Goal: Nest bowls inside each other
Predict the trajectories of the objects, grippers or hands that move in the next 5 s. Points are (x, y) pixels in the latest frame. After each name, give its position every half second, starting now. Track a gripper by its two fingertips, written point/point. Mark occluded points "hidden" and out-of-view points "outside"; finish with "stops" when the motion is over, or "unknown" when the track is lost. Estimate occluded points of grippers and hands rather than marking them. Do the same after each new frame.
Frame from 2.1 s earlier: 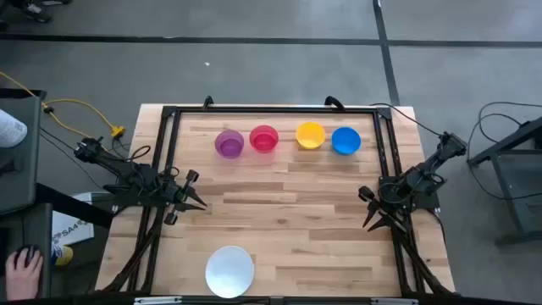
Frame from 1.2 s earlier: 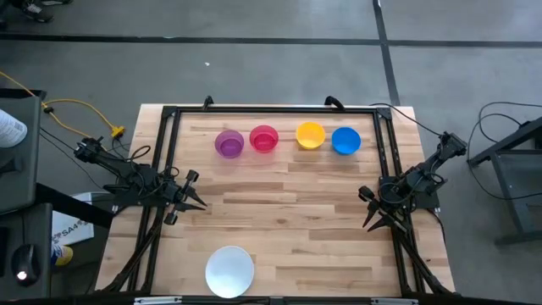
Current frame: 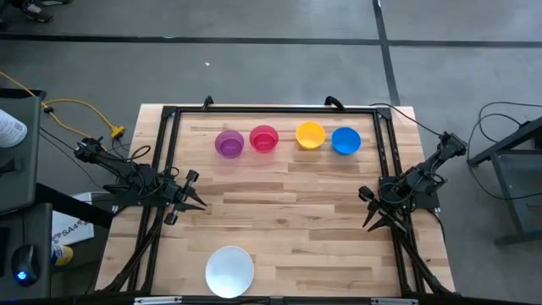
robot's left gripper: (207, 208)/(206, 211) (208, 207)/(206, 210) (208, 205)/(207, 208) (208, 183)/(208, 186) (218, 171)/(218, 174) (223, 158)/(223, 161) (220, 155)/(220, 158) (227, 151)/(227, 154) (224, 154)/(223, 157) stops

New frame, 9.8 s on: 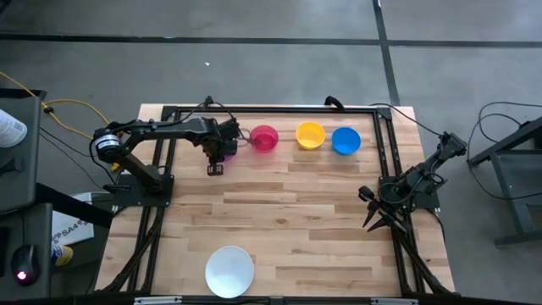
purple bowl: (224, 147) (223, 175) (218, 207) (219, 236) (223, 256) (225, 260) (228, 265) (228, 268) stops
robot's left gripper: (220, 160)/(220, 160) (220, 180)/(220, 180) (208, 220)/(208, 220) (206, 249)/(206, 249) (209, 267)/(209, 267) (212, 278)/(212, 278) (215, 279)/(215, 279) (219, 279)/(216, 281) (221, 274)/(217, 277) (234, 229)/(231, 233) (246, 187)/(245, 192)

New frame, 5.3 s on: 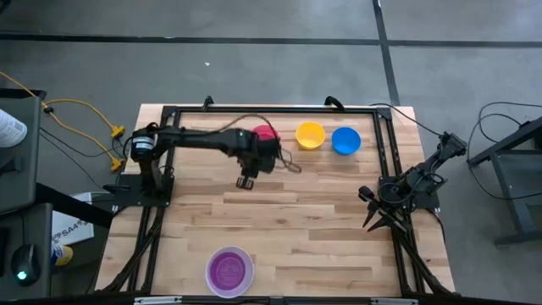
pink bowl: (264, 139) (264, 139) (264, 139) (264, 139) (264, 139) (264, 139) (263, 141) (263, 145) (257, 184) (242, 227) (230, 257)
robot's left gripper: (256, 168)/(255, 173) (256, 151)/(255, 155) (253, 146)/(252, 149) (255, 147)/(254, 151) (259, 148)/(257, 152) (258, 149)/(257, 153) (258, 150)/(257, 151) (254, 157)/(254, 157) (250, 195)/(249, 195) (231, 244)/(231, 244) (207, 273)/(207, 273)

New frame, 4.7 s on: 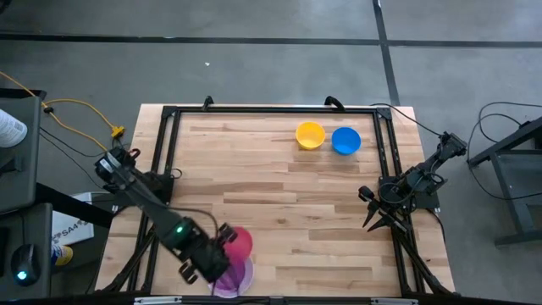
pink bowl: (235, 244) (227, 265) stops
robot's left gripper: (221, 258)/(221, 258) (209, 275)/(209, 275) (211, 277)/(211, 277) (210, 279)/(210, 279) (215, 280)/(211, 283) (220, 277)/(216, 280) (240, 248)/(236, 252) (263, 216)/(260, 220) (265, 209)/(263, 214) (262, 179)/(261, 183) (254, 171)/(254, 172)
robot's right gripper: (367, 231)/(363, 227) (367, 231)/(363, 227) (367, 231)/(364, 227) (367, 231)/(364, 227) (367, 231)/(364, 227) (367, 231)/(364, 227) (367, 231)/(364, 227) (367, 231)/(364, 227) (370, 228)/(367, 225) (349, 188)/(348, 184) (342, 174)/(342, 170)

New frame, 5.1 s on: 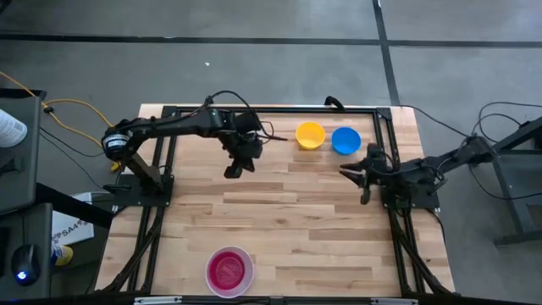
robot's left gripper: (253, 170)/(253, 170) (246, 164)/(246, 165) (239, 163)/(239, 163) (233, 176)/(233, 177) (232, 188)/(232, 188) stops
robot's right gripper: (338, 171)/(339, 167) (314, 156)/(315, 152) (310, 147)/(311, 144) (307, 148)/(308, 144) (306, 147)/(307, 143) (307, 148)/(308, 145) (309, 148)/(310, 144) (308, 150)/(308, 147) (307, 151)/(307, 148) stops

